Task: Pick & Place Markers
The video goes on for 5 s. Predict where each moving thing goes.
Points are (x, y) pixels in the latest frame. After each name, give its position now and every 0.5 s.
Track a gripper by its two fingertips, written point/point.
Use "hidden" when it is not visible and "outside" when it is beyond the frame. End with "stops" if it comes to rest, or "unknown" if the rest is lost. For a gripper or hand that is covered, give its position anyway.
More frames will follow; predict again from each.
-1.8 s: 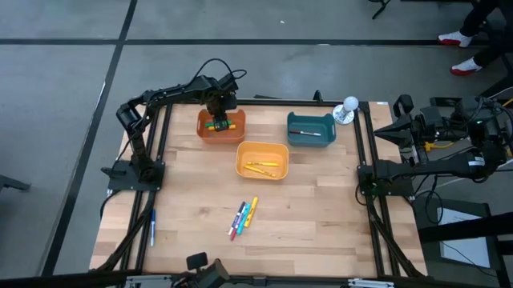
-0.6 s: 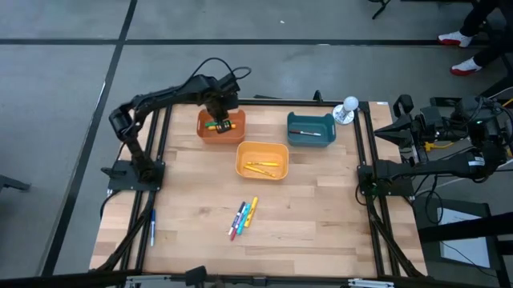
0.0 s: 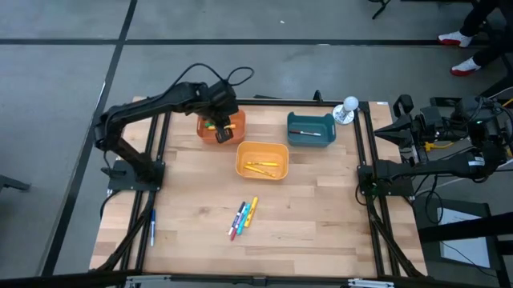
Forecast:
robot's left gripper: (230, 124)/(230, 124) (229, 150)/(229, 150) (226, 174)/(226, 174) (223, 185)/(223, 185) (221, 190)/(221, 190) (225, 199)/(225, 199) (234, 205)/(234, 205) (242, 206)/(242, 206) (244, 211)/(244, 211) (243, 214)/(244, 214) (250, 212)/(252, 214)

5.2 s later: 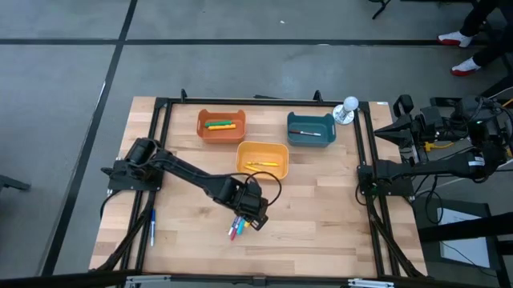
teal marker: (243, 219) (243, 219) (243, 219) (243, 219) (243, 219) (243, 219) (243, 219) (243, 219) (245, 221) (250, 223) (253, 226)
yellow marker: (251, 212) (251, 212) (251, 212) (251, 212) (251, 212) (251, 212) (251, 212) (251, 212) (259, 215) (272, 220) (284, 225)
robot's left gripper: (250, 211)/(253, 214) (246, 206)/(252, 210) (247, 201)/(252, 204) (247, 201)/(252, 205) (246, 203)/(251, 206) (247, 210)/(252, 213) (244, 209)/(249, 212) (245, 208)/(250, 211) (245, 209)/(250, 212) (247, 211)/(252, 213) (250, 213)/(255, 216)

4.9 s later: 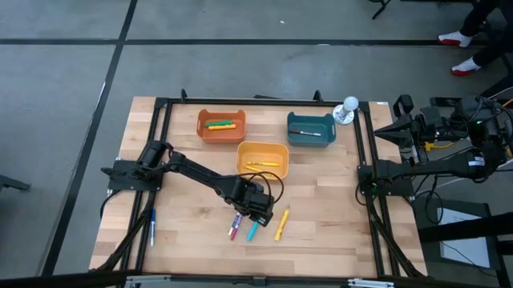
teal marker: (255, 226) (248, 223) (248, 223) (250, 225) (248, 224) (247, 223) (248, 224) (248, 222) (248, 212) (250, 197) (252, 175)
yellow marker: (282, 225) (290, 228) (298, 232) (295, 230) (289, 228) (289, 228) (293, 230) stops
robot's left gripper: (250, 212)/(255, 215) (251, 216)/(256, 219) (249, 217)/(254, 220) (251, 218)/(256, 221) (250, 218)/(254, 222) (250, 219)/(252, 221) (251, 220)/(253, 222) (251, 220)/(253, 222) (254, 207)/(257, 209) (256, 192)/(258, 194) (258, 171)/(260, 174)

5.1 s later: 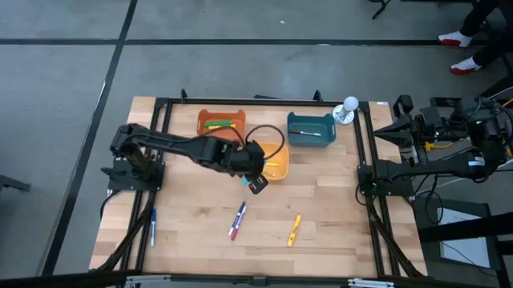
teal marker: (252, 170) (249, 146) (241, 126) (233, 106) (217, 88) (212, 87) (215, 94) (215, 102) (213, 111) (213, 115) (215, 119)
robot's left gripper: (258, 166)/(260, 169) (254, 141)/(255, 144) (247, 123)/(248, 126) (235, 102)/(238, 104) (220, 83)/(222, 85) (215, 82)/(217, 85) (218, 91)/(220, 93) (219, 99)/(221, 102) (217, 108)/(218, 111) (218, 113)/(219, 116) (220, 118)/(220, 121)

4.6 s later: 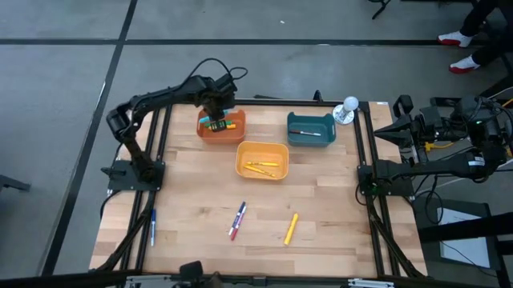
teal marker: (213, 116) (216, 119) (218, 122) (223, 126) (224, 128) (226, 133) stops
robot's left gripper: (219, 114)/(219, 117) (220, 119)/(221, 121) (222, 121)/(222, 123) (229, 125)/(229, 128) (229, 128)/(229, 130) (230, 127)/(229, 132) (229, 127)/(229, 133) (226, 129)/(226, 130) (226, 123)/(226, 123) (228, 125)/(228, 125) (229, 133)/(229, 133)

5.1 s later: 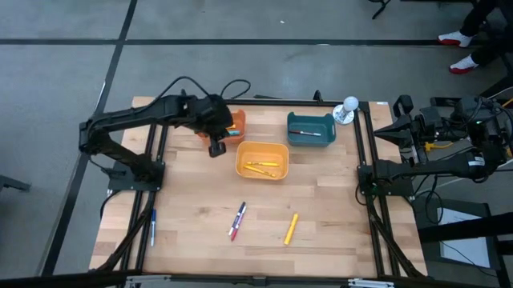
robot's left gripper: (229, 136)/(229, 136) (229, 157)/(229, 157) (221, 173)/(221, 173) (215, 191)/(215, 191) (199, 216)/(199, 217) (179, 227)/(179, 227) (175, 224)/(175, 224) (180, 225)/(180, 225) (173, 234)/(174, 234) (167, 235)/(174, 235) (157, 235)/(170, 236)

